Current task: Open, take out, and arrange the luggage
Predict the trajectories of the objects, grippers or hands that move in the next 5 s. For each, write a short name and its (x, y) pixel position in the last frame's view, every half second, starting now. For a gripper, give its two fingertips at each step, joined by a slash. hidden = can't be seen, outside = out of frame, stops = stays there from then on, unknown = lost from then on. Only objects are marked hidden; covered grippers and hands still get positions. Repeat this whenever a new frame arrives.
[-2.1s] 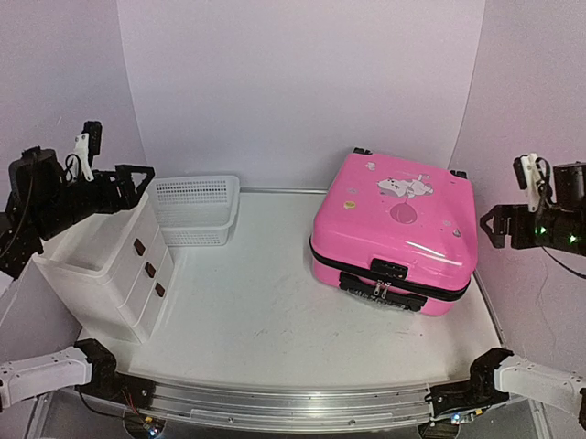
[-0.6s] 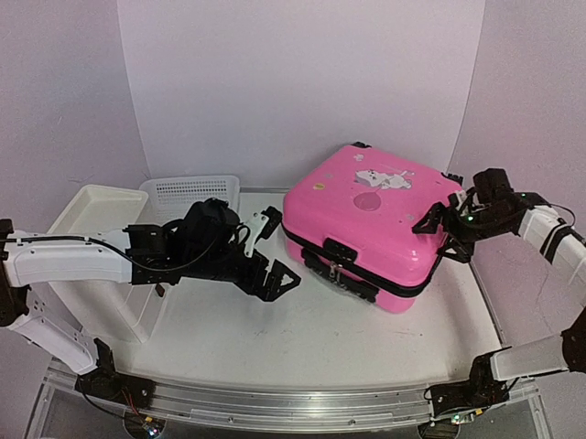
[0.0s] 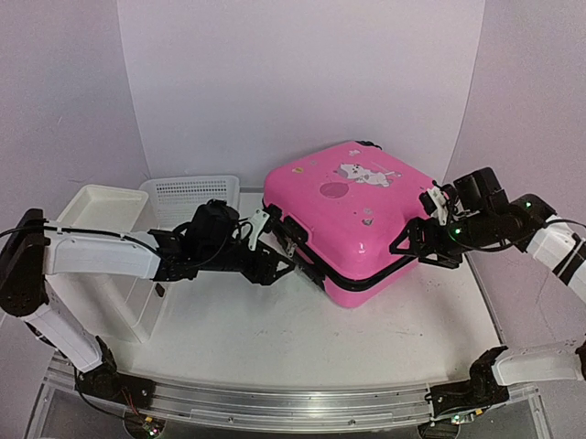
pink suitcase: (352, 220) (352, 220) (352, 220) (352, 220) (353, 220) (354, 220) (356, 219) (356, 219) (356, 219) (359, 221) (365, 224)
robot's left gripper: (277, 254)/(294, 267) (282, 259)/(292, 268) (286, 250)/(292, 256) (288, 249)/(295, 255) (291, 249)/(294, 252) (293, 250)/(295, 252) (298, 254)/(298, 254) (304, 260)/(305, 260) (331, 289)/(331, 289) (361, 297)/(361, 298) (385, 305)/(386, 306)
robot's right gripper: (391, 249)/(419, 259) (399, 253)/(427, 262) (402, 257)/(431, 265) (404, 257)/(433, 265) (405, 260)/(434, 268) (405, 260)/(434, 268) (404, 261)/(434, 269) (396, 263)/(426, 272) (391, 259)/(421, 270) (392, 250)/(422, 265) (410, 257)/(437, 269)

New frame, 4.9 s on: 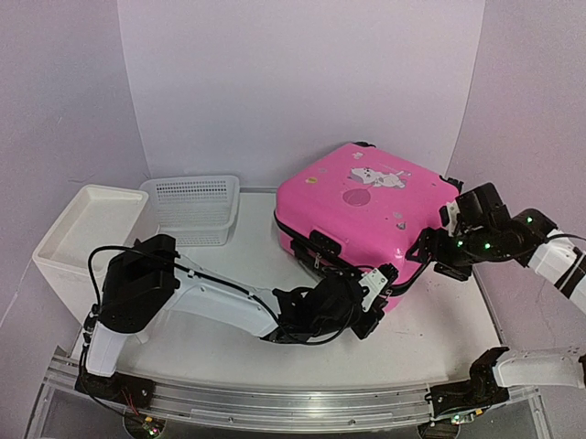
pink suitcase: (365, 224) (365, 224) (364, 223) (356, 213) stops
robot's left gripper: (385, 304)/(386, 305) (354, 307)/(373, 330) (316, 258)/(338, 256) (301, 259)/(323, 262) (318, 286)/(338, 306) (336, 285)/(354, 307) (345, 284)/(355, 296) (348, 285)/(355, 291) (348, 281)/(354, 287) (348, 282)/(348, 282) (357, 287)/(358, 287)
robot's right gripper: (408, 255)/(435, 268) (398, 301)/(429, 302) (382, 290)/(405, 287) (345, 277)/(370, 274) (390, 230)/(422, 236) (386, 218)/(416, 223) (376, 222)/(406, 227) (373, 224)/(404, 231) (373, 223)/(404, 230) (373, 224)/(403, 231) (375, 226)/(405, 236)

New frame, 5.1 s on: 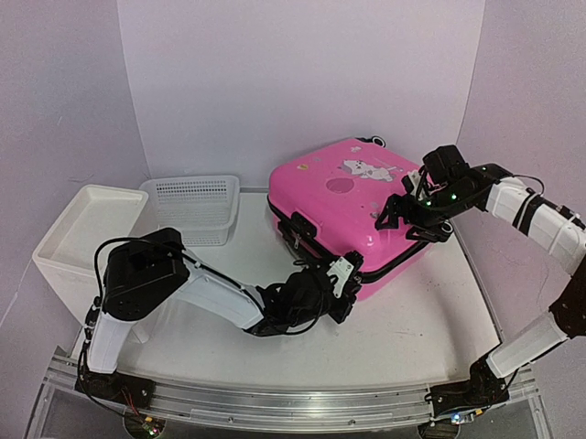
robot's left gripper: (360, 288)/(360, 288) (364, 292)/(365, 292) (372, 303)/(378, 311) (339, 283)/(349, 295) (315, 286)/(325, 297) (295, 280)/(307, 291) (283, 277)/(297, 288) (277, 280)/(292, 289) stops
robot's right gripper: (376, 226)/(406, 237) (376, 226)/(406, 237) (386, 234)/(418, 242) (384, 305)/(412, 299) (376, 288)/(393, 286) (372, 287)/(392, 284) (375, 286)/(389, 284) (384, 282)/(384, 282) (377, 294)/(377, 294) (369, 308)/(381, 297) (367, 298)/(380, 287)

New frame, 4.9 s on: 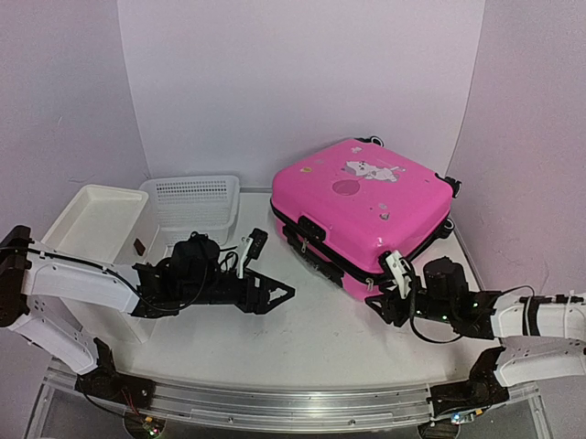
robot's left gripper: (277, 284)/(293, 291) (277, 283)/(293, 290) (277, 282)/(293, 289) (277, 283)/(292, 290) (276, 284)/(292, 290) (275, 286)/(291, 292) (279, 287)/(295, 294) (311, 280)/(326, 294) (321, 298)/(338, 317) (306, 306)/(322, 327) (285, 273)/(302, 292)
robot's right gripper: (367, 299)/(380, 287) (363, 298)/(375, 289) (362, 291)/(371, 285) (361, 285)/(369, 283) (362, 281)/(367, 281) (362, 275)/(362, 275) (386, 268)/(386, 268) (426, 210)/(456, 213) (423, 165)/(448, 178) (422, 175)/(441, 187) (420, 192)/(438, 208)

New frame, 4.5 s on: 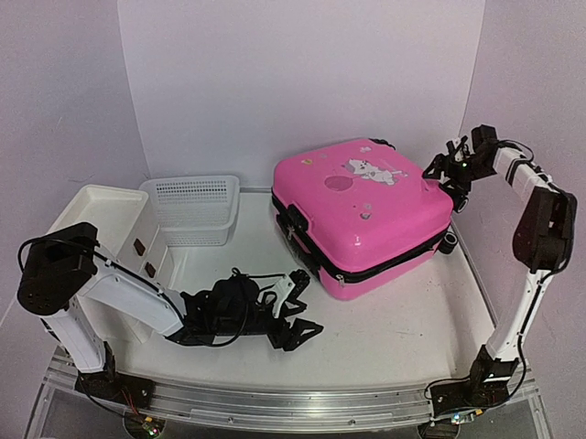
pink suitcase: (361, 216) (358, 220) (355, 223) stops
robot's left gripper: (306, 306)/(321, 327) (285, 273)/(302, 292) (288, 284)/(301, 298) (289, 283)/(300, 293) (289, 278)/(303, 291) (292, 283)/(300, 291) (302, 286)/(312, 298) (290, 263)/(310, 277) (250, 275)/(279, 296) (244, 261)/(277, 276) (270, 271)/(285, 279)
robot's right gripper: (423, 177)/(441, 189) (420, 193)/(437, 209) (418, 195)/(436, 211) (418, 196)/(436, 211) (418, 196)/(436, 211) (418, 196)/(436, 211) (418, 197)/(436, 211) (416, 199)/(434, 214) (415, 202)/(434, 217) stops

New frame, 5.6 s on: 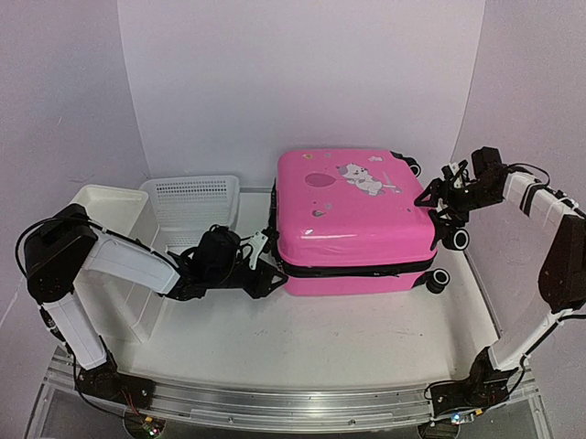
robot's left gripper: (276, 270)/(286, 277) (280, 272)/(285, 275) (283, 276)/(283, 276) (276, 266)/(286, 273) (271, 262)/(283, 269) (273, 260)/(282, 267) (276, 260)/(284, 266) (280, 263)/(280, 263) (288, 271)/(288, 272) (319, 283)/(322, 287) (282, 249)/(303, 277)
robot's right gripper: (415, 204)/(434, 219) (415, 204)/(434, 219) (416, 204)/(434, 219) (416, 204)/(434, 219) (416, 205)/(434, 220) (416, 205)/(434, 220) (416, 205)/(434, 220) (416, 205)/(435, 221) (416, 205)/(435, 221) (416, 207)/(435, 222) (436, 232)/(465, 242)

